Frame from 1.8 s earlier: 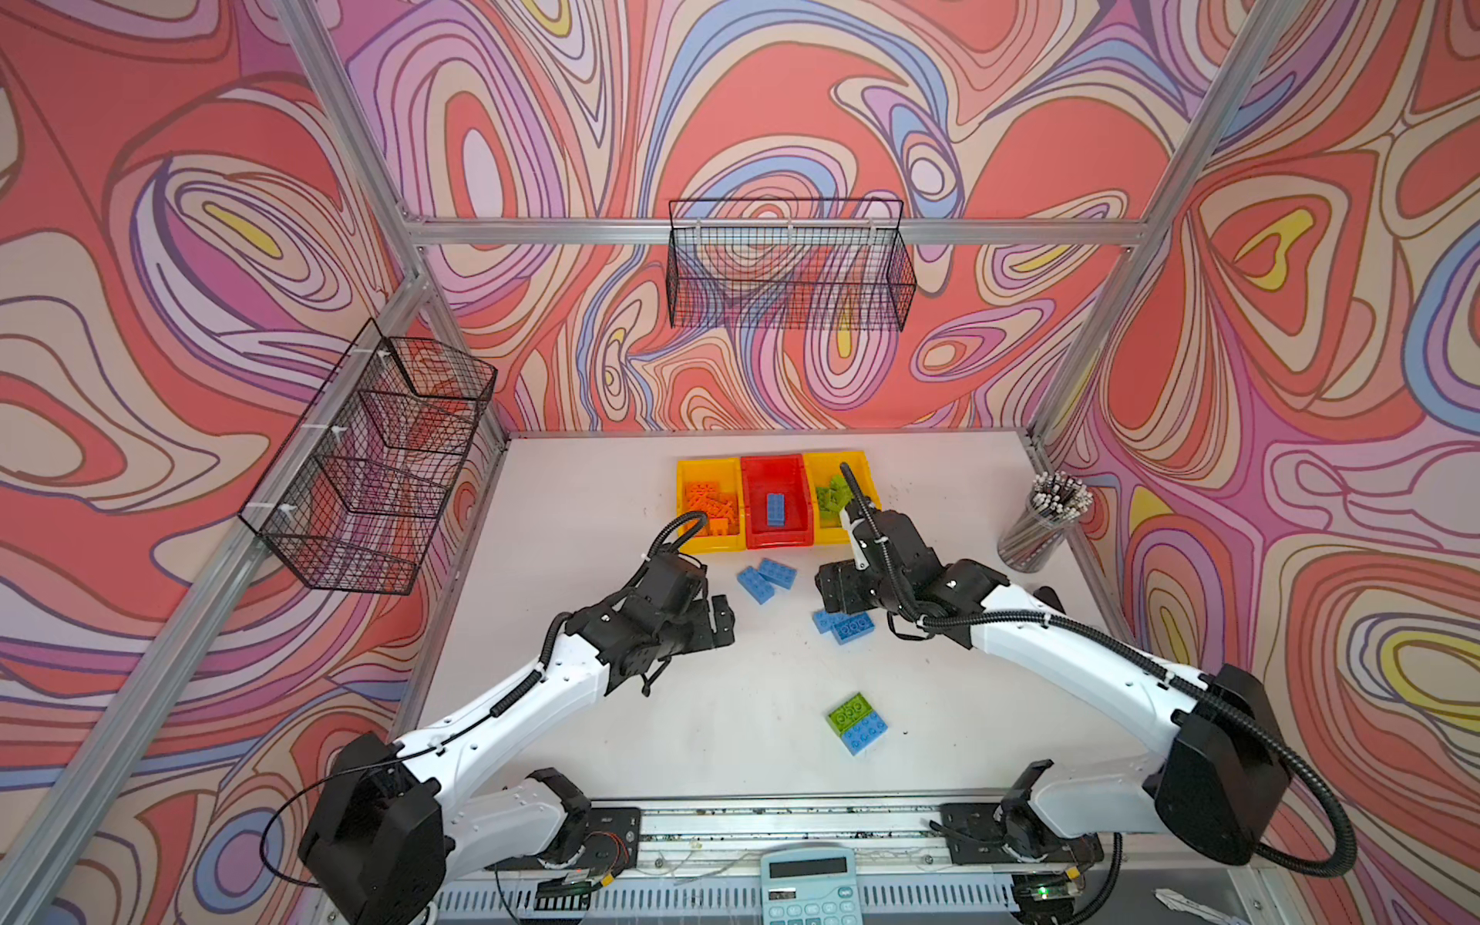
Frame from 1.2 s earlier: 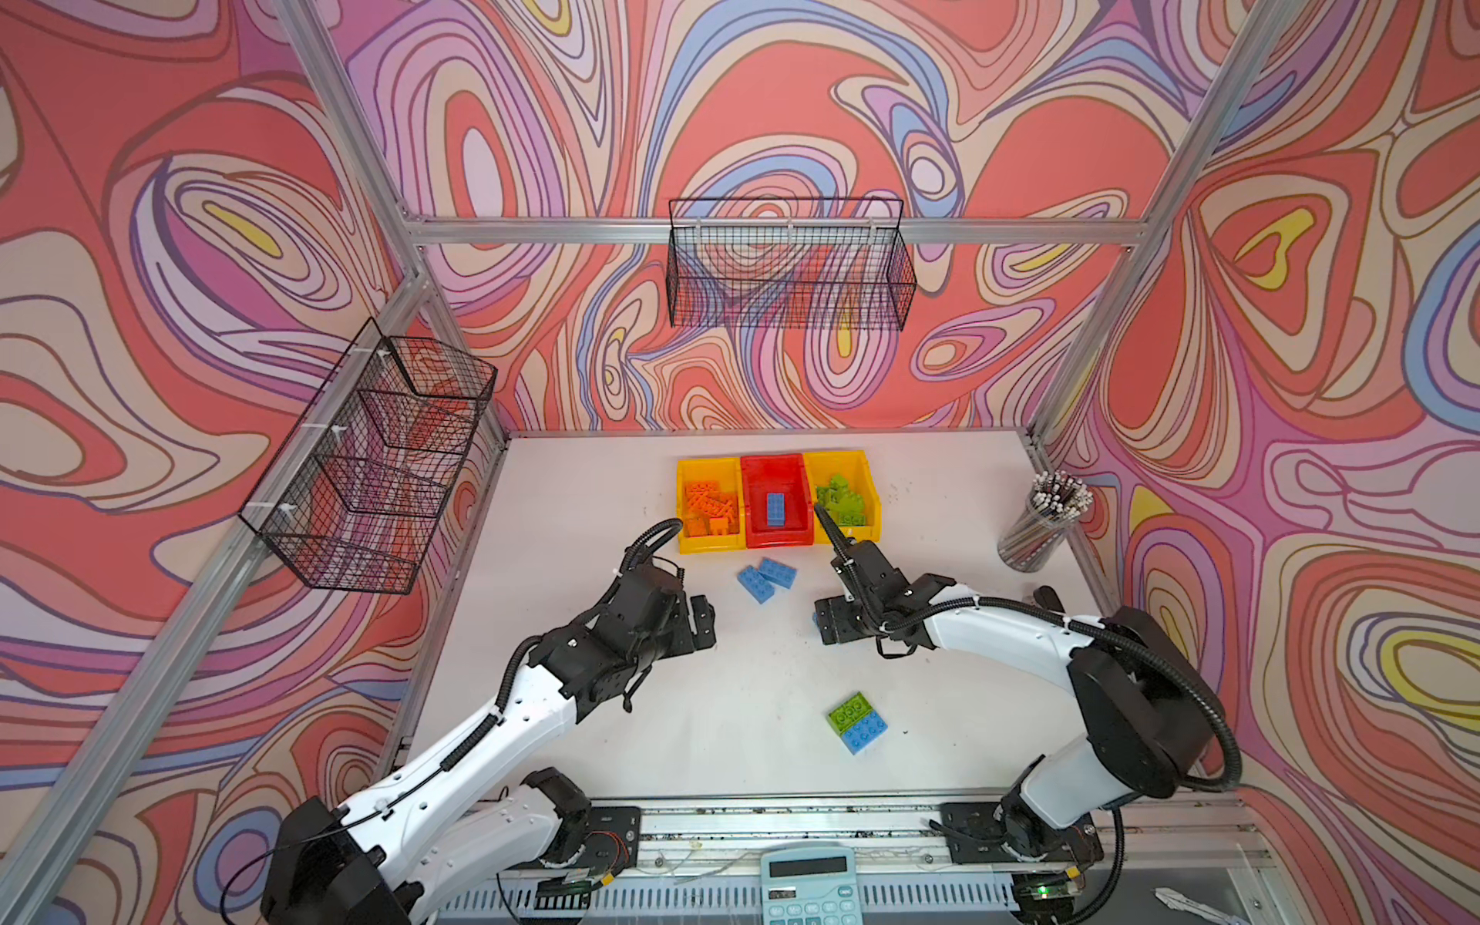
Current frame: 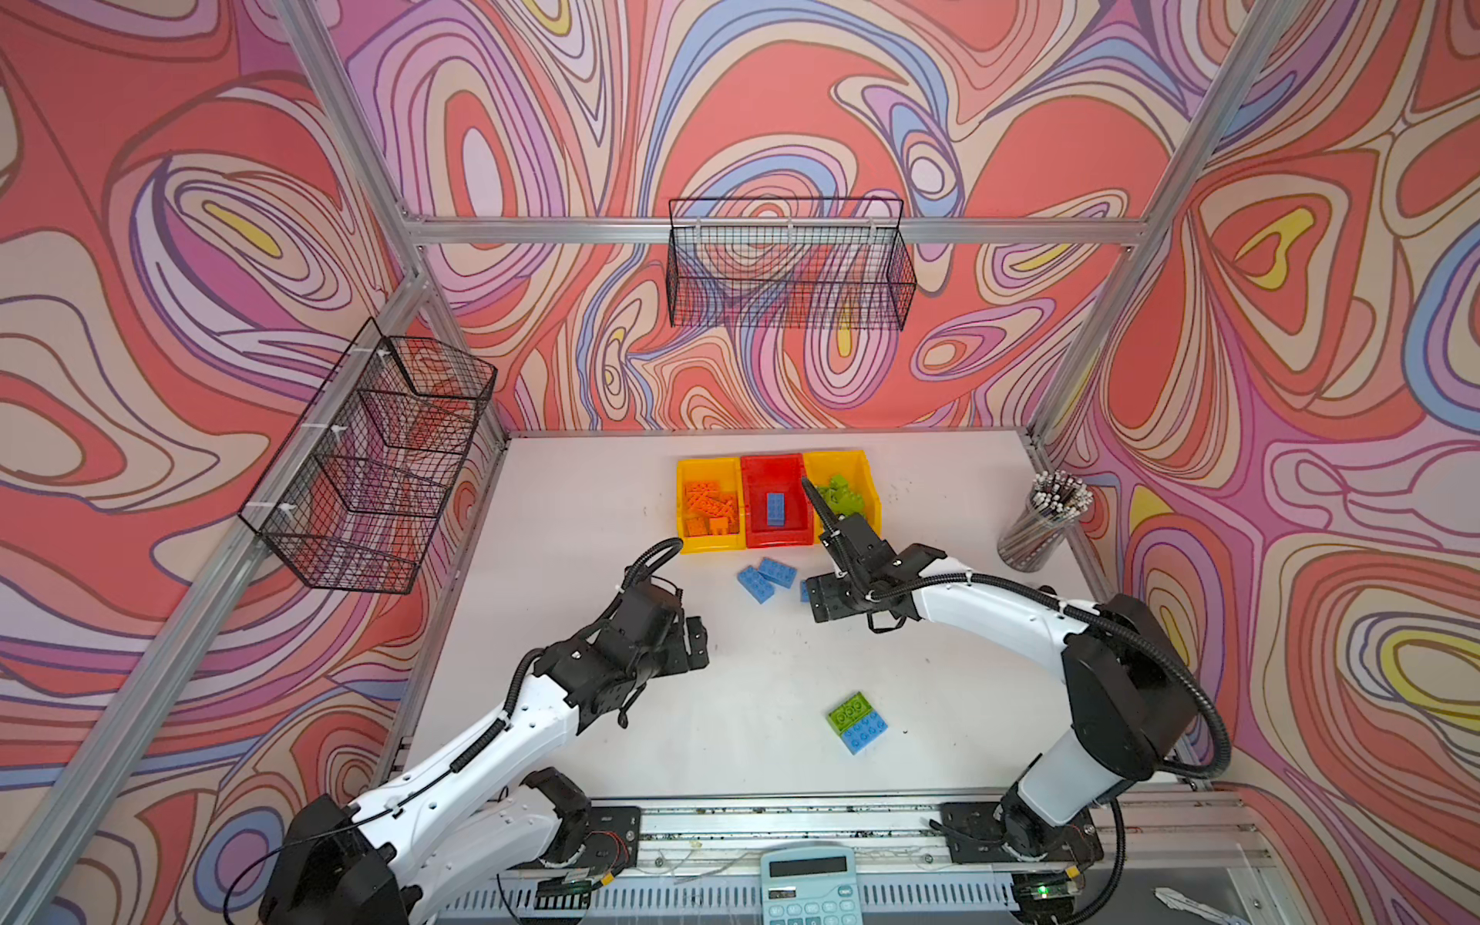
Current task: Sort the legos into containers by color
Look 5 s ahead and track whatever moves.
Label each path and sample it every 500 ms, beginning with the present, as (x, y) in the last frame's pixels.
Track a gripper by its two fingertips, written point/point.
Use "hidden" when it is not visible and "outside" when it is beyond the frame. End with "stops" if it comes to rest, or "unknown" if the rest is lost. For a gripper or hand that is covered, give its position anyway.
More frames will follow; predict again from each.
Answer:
blue lego brick: (816, 590) (816, 590) hidden (791, 594) (789, 592) hidden hidden hidden hidden hidden (777, 516)
robot's left gripper: (644, 644)/(703, 634) (646, 646)/(704, 636) (670, 647)/(725, 638) (712, 643)/(760, 631) (735, 624)/(779, 610) (738, 623)/(781, 609) (718, 625)/(764, 613) (683, 633)/(734, 620) (670, 634)/(724, 623) (663, 636)/(718, 628) (669, 620)/(726, 615)
robot's right gripper: (813, 600)/(860, 588) (816, 592)/(862, 585) (788, 610)/(827, 609) (771, 595)/(806, 596) (768, 590)/(799, 595) (768, 589)/(798, 594) (787, 594)/(827, 596) (789, 584)/(836, 581) (795, 589)/(839, 588) (801, 583)/(834, 582) (765, 496)/(798, 494)

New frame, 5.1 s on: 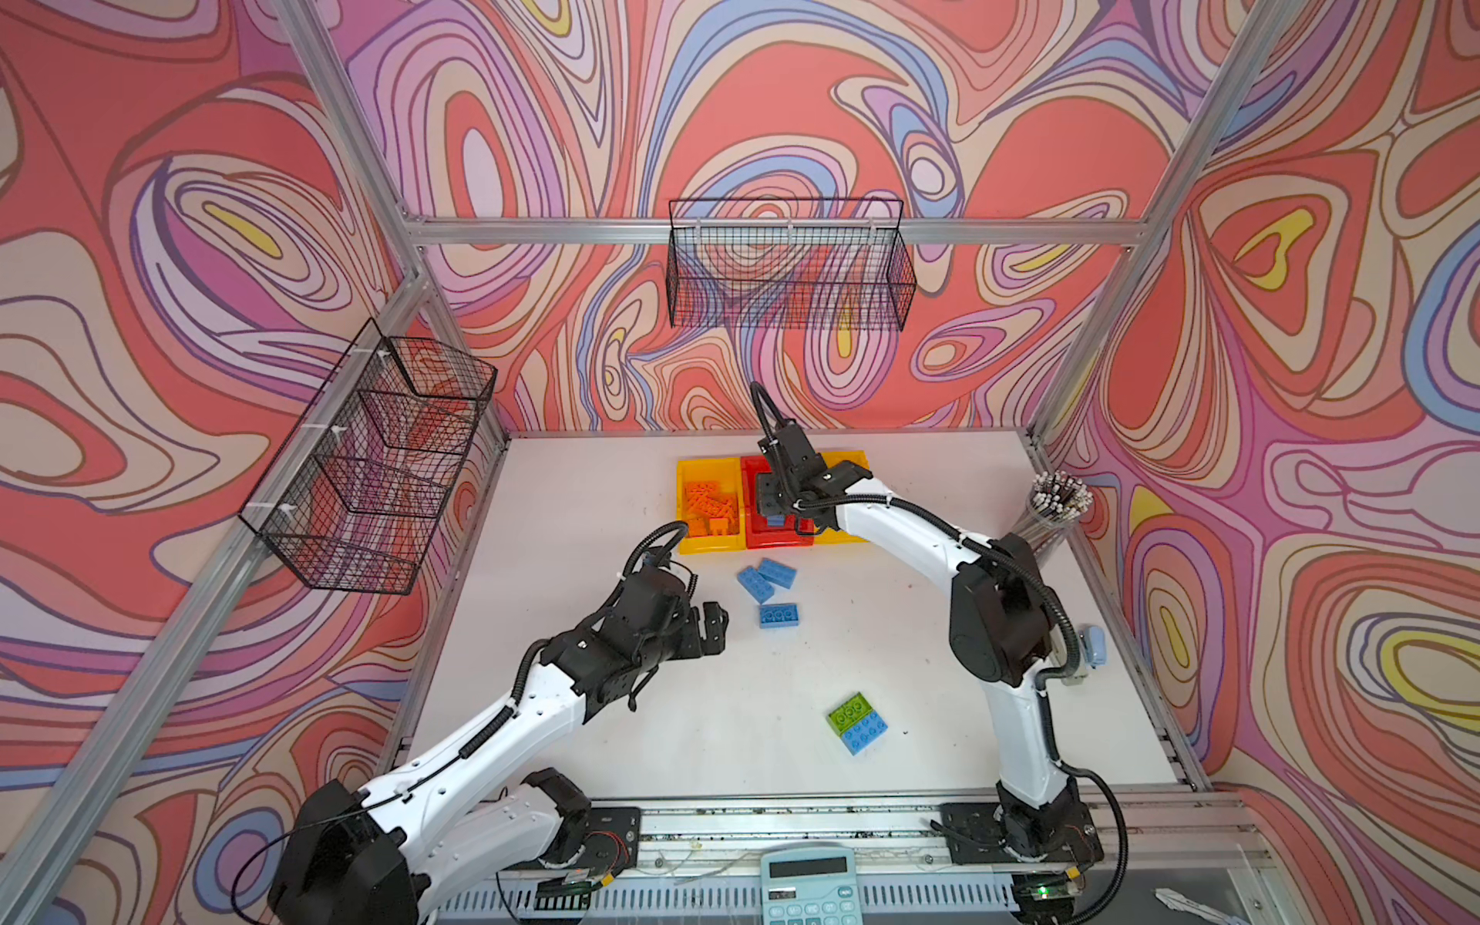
blue lego brick: (779, 615) (779, 615) (779, 615) hidden hidden (779, 518) (779, 509) (783, 505) (784, 504) (784, 504) hidden
robot's left gripper: (667, 622)/(724, 617) (656, 628)/(714, 622) (655, 635)/(712, 628) (644, 667)/(700, 659) (643, 667)/(699, 659) (657, 647)/(714, 639) (665, 633)/(722, 626) (665, 633)/(722, 626) (658, 648)/(714, 640) stops
robot's right gripper: (762, 491)/(794, 489) (760, 496)/(804, 491) (750, 559)/(800, 549) (746, 608)/(793, 600) (757, 611)/(787, 606) (756, 513)/(790, 509) (762, 501)/(803, 495) (790, 519)/(823, 515) (793, 586)/(824, 579) (779, 582)/(811, 572) (760, 579)/(787, 568)

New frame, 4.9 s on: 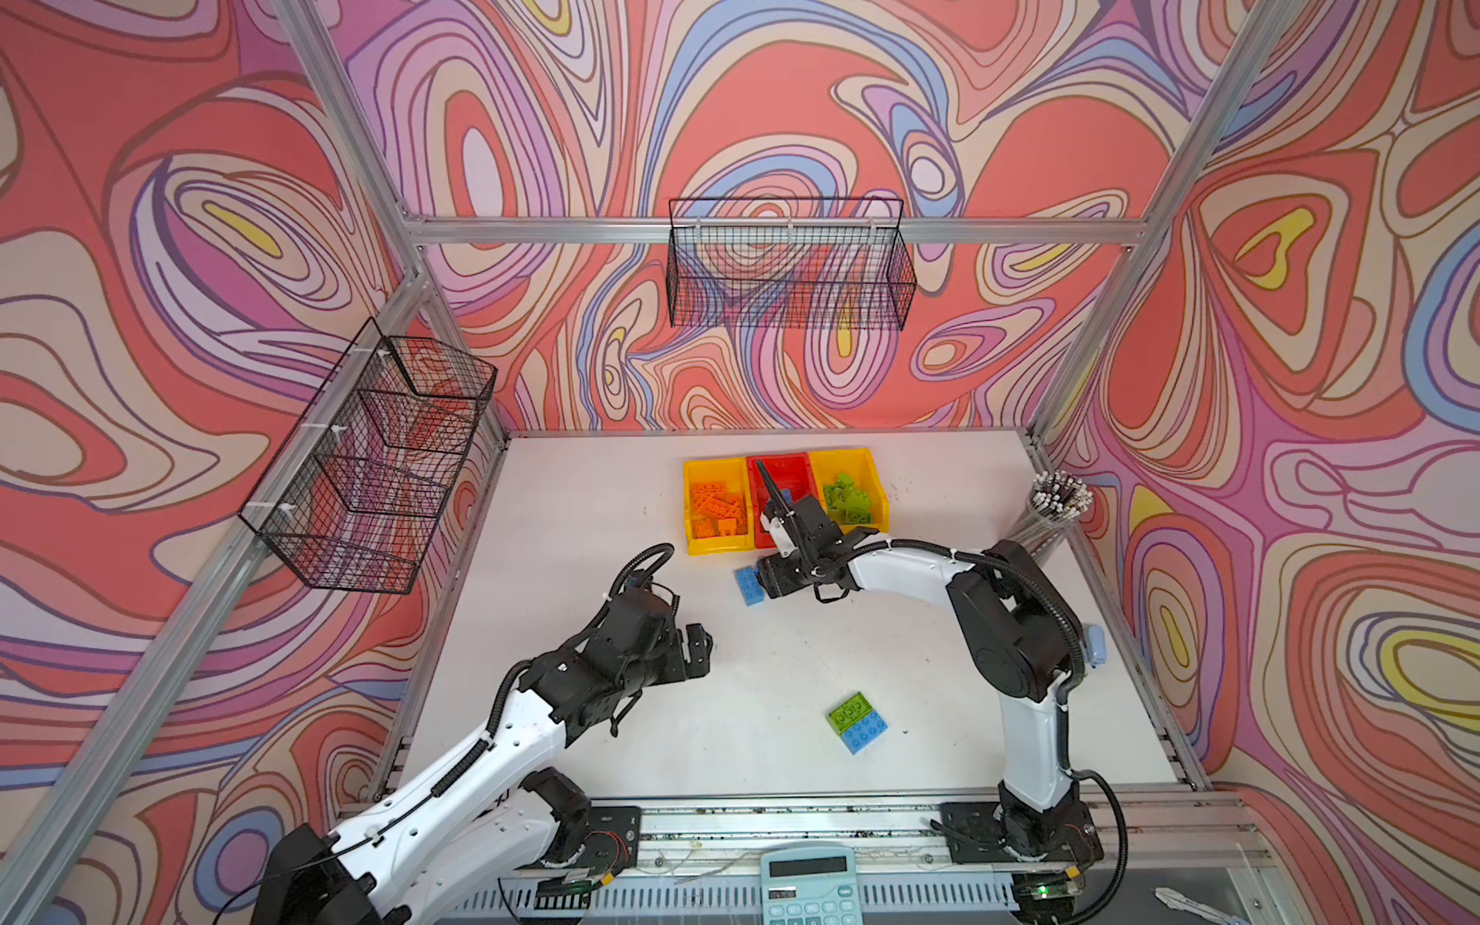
blue lego brick: hidden (765, 569) hidden hidden (780, 505) (775, 499) (775, 495) (775, 495) hidden hidden hidden
blue lego brick: (749, 585) (747, 587) (745, 587) (745, 587) (745, 587) (745, 587) hidden hidden hidden hidden (779, 513)
robot's left gripper: (651, 651)/(708, 641) (648, 652)/(705, 642) (639, 653)/(697, 643) (640, 656)/(699, 647) (669, 626)/(726, 619) (699, 601)/(754, 595) (721, 595)/(773, 591) (730, 595)/(753, 594) (758, 557)/(771, 558) (784, 494)/(797, 495) (770, 497)/(811, 496)
robot's right gripper: (760, 579)/(790, 566) (760, 584)/(783, 574) (756, 578)/(776, 568) (767, 559)/(780, 552) (777, 479)/(794, 475) (775, 478)/(817, 467) (818, 525)/(864, 516) (839, 543)/(887, 535) (857, 555)/(906, 548) (874, 565)/(924, 561) (882, 571)/(934, 568)

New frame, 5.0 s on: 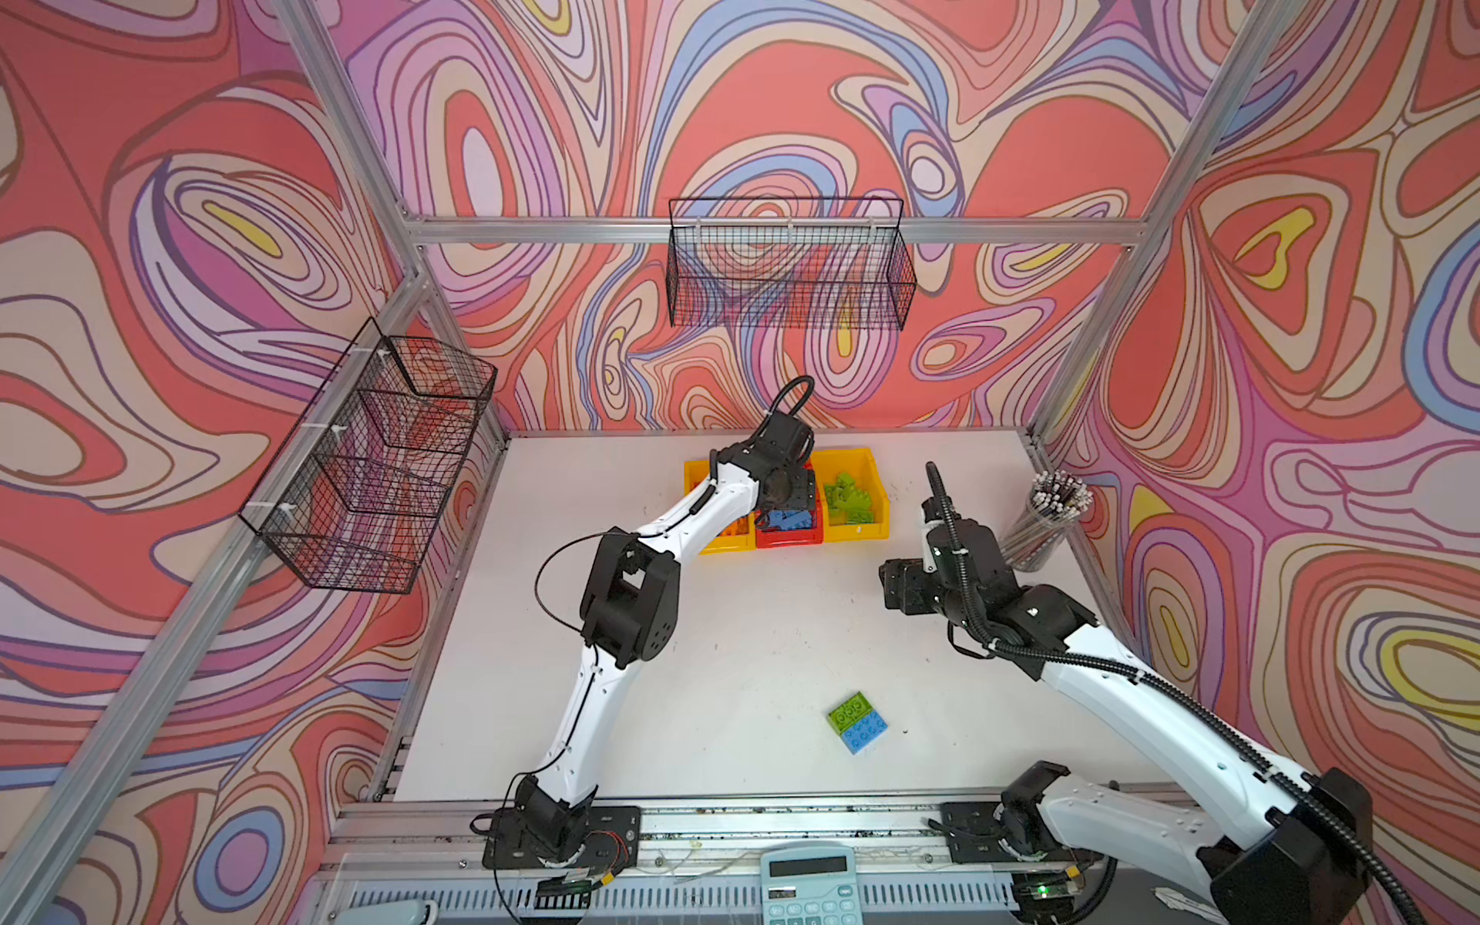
green lego brick: (849, 712) (849, 712) (849, 712) hidden hidden hidden hidden (837, 483) stops
robot's left gripper: (769, 496)/(810, 495) (730, 518)/(786, 514) (661, 616)/(719, 611) (643, 642)/(700, 632) (639, 645)/(696, 634) (655, 650)/(712, 641) (674, 631)/(730, 624) (679, 624)/(736, 619) (669, 633)/(726, 629) (652, 656)/(709, 651) (647, 662)/(704, 656)
robot's right gripper: (882, 571)/(934, 567) (873, 615)/(927, 614) (831, 691)/(881, 677) (823, 716)/(868, 698) (826, 700)/(860, 685) (820, 556)/(856, 551) (832, 481)/(864, 479) (826, 477)/(872, 476) (821, 596)/(872, 583) (835, 717)/(886, 696) (835, 732)/(879, 715)

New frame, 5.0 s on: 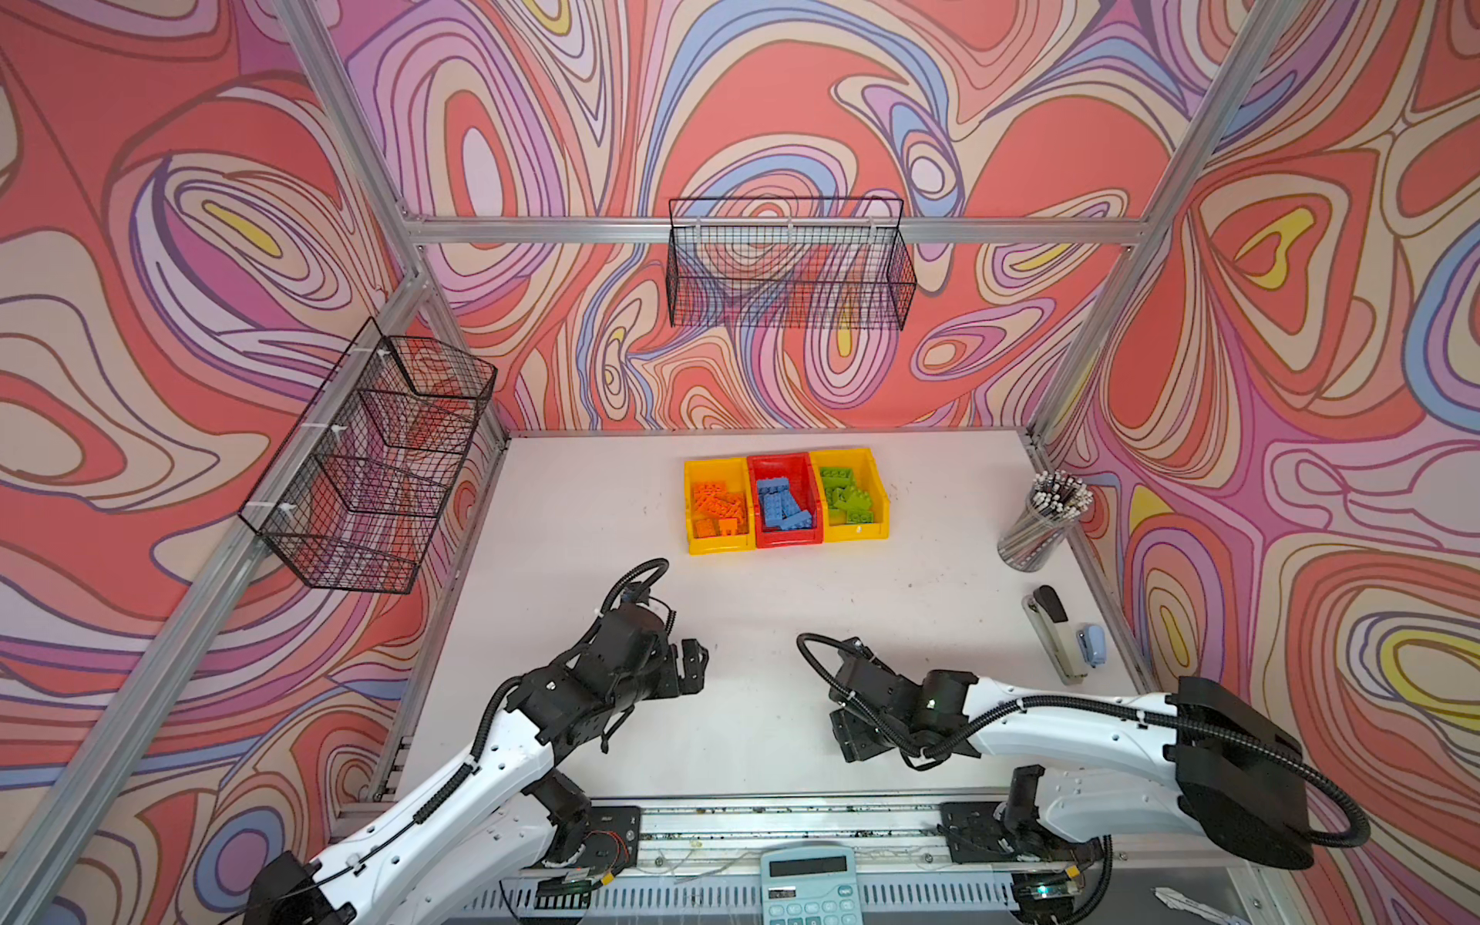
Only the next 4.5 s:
robot's left gripper: (647, 661)/(704, 656) (643, 663)/(701, 657) (638, 657)/(697, 653) (632, 629)/(693, 628) (620, 562)/(683, 563) (576, 539)/(639, 540) (562, 567)/(621, 565) stops
robot's right gripper: (836, 733)/(878, 716) (824, 700)/(860, 687) (791, 518)/(825, 515) (764, 480)/(811, 474) (815, 518)/(866, 509) (903, 547)/(960, 548) (920, 546)/(977, 548) (929, 544)/(982, 547) stops

